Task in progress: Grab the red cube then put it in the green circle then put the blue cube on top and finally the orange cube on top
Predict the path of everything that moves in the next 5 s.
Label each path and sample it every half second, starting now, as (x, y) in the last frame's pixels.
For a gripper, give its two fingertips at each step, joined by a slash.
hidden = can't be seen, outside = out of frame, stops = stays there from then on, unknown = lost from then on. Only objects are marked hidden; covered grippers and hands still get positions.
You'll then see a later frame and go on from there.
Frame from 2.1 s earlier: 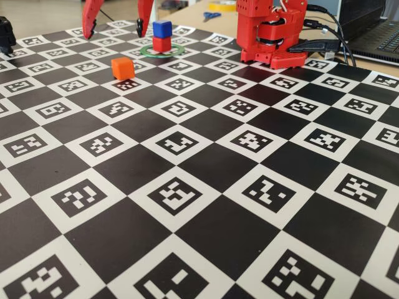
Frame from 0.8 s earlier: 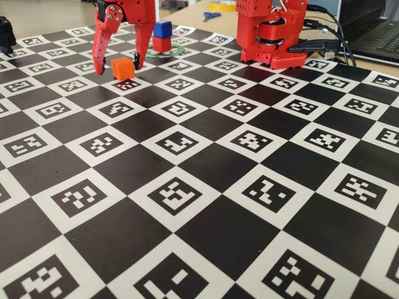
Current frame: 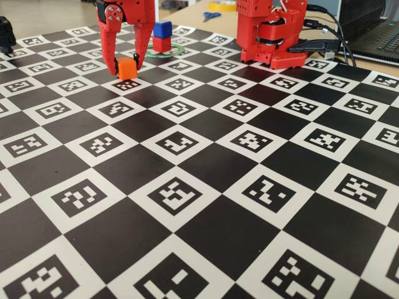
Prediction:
orange cube: (127, 69) (135, 67) (143, 39) (147, 3) hidden hidden hidden (166, 0) (163, 3) (161, 8) (162, 11)
red robot gripper: (115, 75)/(138, 69) (123, 73)/(147, 67) (131, 45)/(153, 40) (134, 8)/(156, 4) outside outside outside (157, 1)/(175, 0) (155, 7)/(172, 3) (153, 12)/(170, 8) (154, 16)/(172, 11)

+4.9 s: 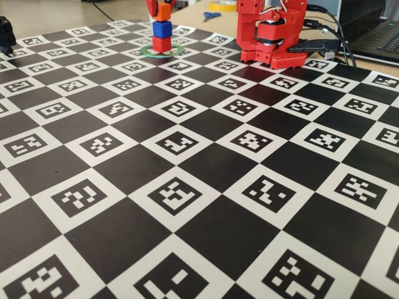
red robot gripper: (154, 16)/(171, 11) (155, 17)/(172, 12) (151, 18)/(173, 12) (147, 18)/(174, 14) (148, 9)/(176, 7) outside outside outside (165, 29)/(170, 29) (169, 39)/(173, 40) (174, 52)/(177, 53)

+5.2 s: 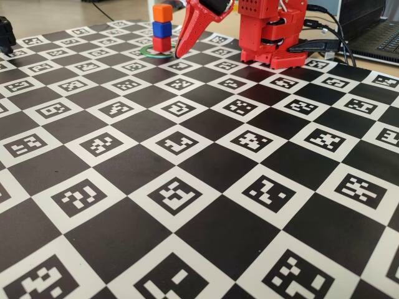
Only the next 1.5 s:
red robot gripper: (176, 57)/(178, 58) (188, 62)/(190, 63) (203, 69)/(206, 70) (206, 70)/(209, 72)

